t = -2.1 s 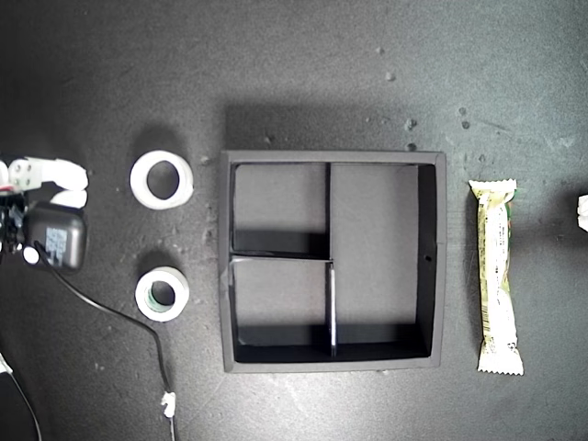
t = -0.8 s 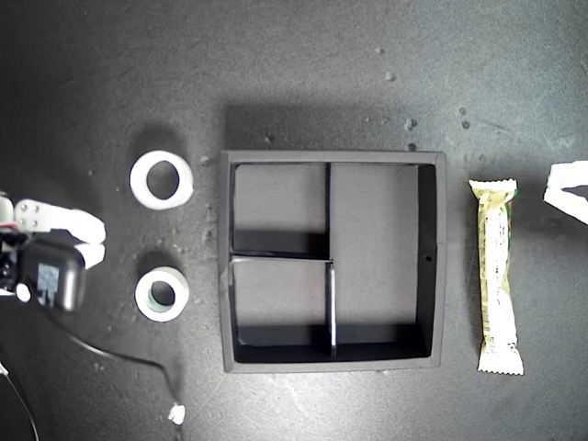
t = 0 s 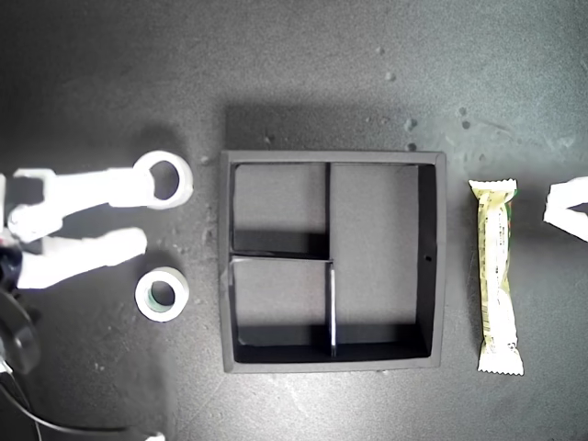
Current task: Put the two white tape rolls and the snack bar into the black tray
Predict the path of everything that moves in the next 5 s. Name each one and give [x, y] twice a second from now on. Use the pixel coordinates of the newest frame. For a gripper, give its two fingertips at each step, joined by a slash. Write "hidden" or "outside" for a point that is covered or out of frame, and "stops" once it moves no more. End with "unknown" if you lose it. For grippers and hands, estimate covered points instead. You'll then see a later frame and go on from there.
larger white tape roll: [162, 180] [162, 180] [162, 180] [162, 180] [151, 168] [149, 164] [164, 171] [223, 202] [262, 201] [270, 203] [284, 216]
yellow-green wrapped snack bar: [496, 277] [496, 277] [496, 277] [496, 277] [496, 277] [496, 277] [501, 280] [524, 299] [440, 330] [412, 345] [395, 328]
robot's left gripper: [156, 239]/[160, 209] [145, 221]/[157, 193] [137, 212]/[150, 185] [142, 214]/[155, 190] [143, 194]/[149, 177] [145, 182]/[146, 180] [175, 197]/[175, 195] [225, 229]/[227, 226] [265, 227]/[266, 224] [266, 235]/[267, 233] [263, 247]/[278, 220]
robot's right gripper: [545, 213]/[545, 213] [560, 272]/[554, 237] [557, 325]/[534, 303] [559, 312]/[537, 288] [555, 310]/[533, 286] [536, 296]/[502, 284] [506, 283]/[477, 275] [519, 303]/[515, 302] [423, 348]/[419, 347] [395, 356]/[391, 355] [398, 353]/[363, 347]

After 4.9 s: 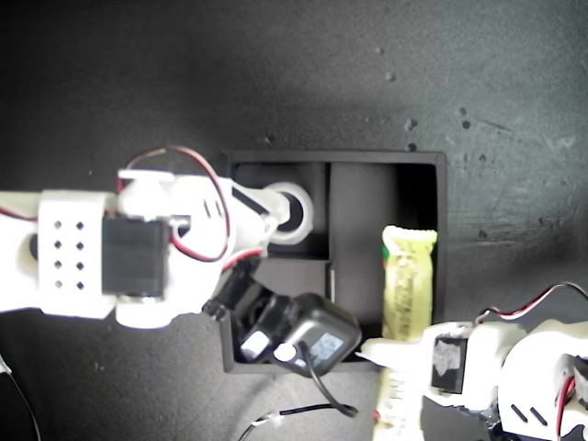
larger white tape roll: [283, 213] [290, 225] stops
smaller white tape roll: [162, 294] [162, 294] [162, 294] [162, 294] [163, 290] [154, 279] [204, 297] [253, 314] [275, 314] [290, 310] [296, 308]
yellow-green wrapped snack bar: [404, 342] [359, 273] stops
robot's left gripper: [266, 242]/[275, 226] [219, 252]/[234, 220] [152, 303]/[159, 280] [161, 332]/[168, 311] [163, 328]/[169, 309] [164, 303]/[165, 300] [241, 331]/[243, 328] [254, 338]/[255, 336] [256, 338]/[272, 309] [212, 304]/[224, 277] [85, 219]/[85, 219]
robot's right gripper: [394, 355]/[376, 352] [450, 317]/[407, 304] [544, 251]/[519, 226] outside outside outside outside/[582, 259] outside outside outside outside

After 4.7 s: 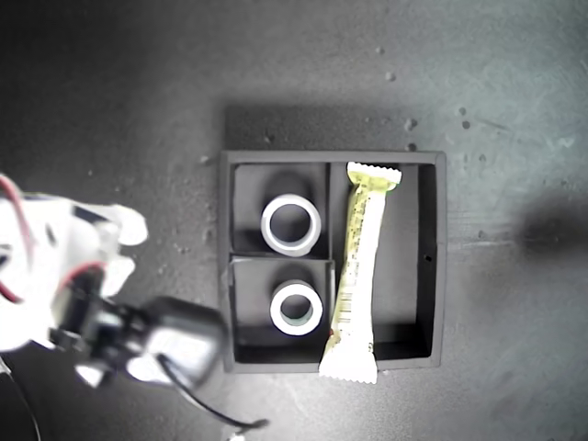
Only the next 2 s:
robot's left gripper: [133, 257]/[136, 245] [91, 210]/[91, 209] [89, 204]/[89, 204] [77, 204]/[77, 204] [75, 203]/[75, 203]
robot's right gripper: outside [581, 229]/[581, 228] [565, 207]/[565, 207] [582, 209]/[582, 204] [583, 211]/[583, 211]

